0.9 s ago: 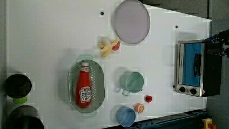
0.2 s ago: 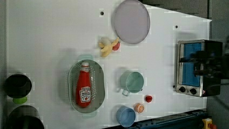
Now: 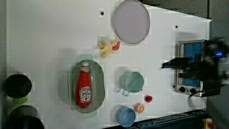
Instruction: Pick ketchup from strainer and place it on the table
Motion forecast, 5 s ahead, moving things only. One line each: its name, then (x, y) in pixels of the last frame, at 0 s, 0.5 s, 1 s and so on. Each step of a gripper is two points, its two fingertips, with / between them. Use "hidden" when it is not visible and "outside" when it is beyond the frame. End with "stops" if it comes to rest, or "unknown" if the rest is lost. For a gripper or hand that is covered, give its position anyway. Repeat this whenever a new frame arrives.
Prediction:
red ketchup bottle: (84, 87) (84, 87) (84, 87) (84, 87) (84, 87) (83, 86) (89, 86) (111, 78) (146, 60) (173, 54) (168, 62)
black robot gripper: (161, 66)/(179, 75) (108, 94)/(124, 97) (87, 94)/(101, 96) (80, 92)/(93, 93) (78, 91)/(91, 92) (77, 90)/(89, 91) (83, 89)/(94, 90) (104, 80)/(116, 82) (140, 61)/(152, 64) (169, 54)/(179, 58) (164, 62)/(173, 66)

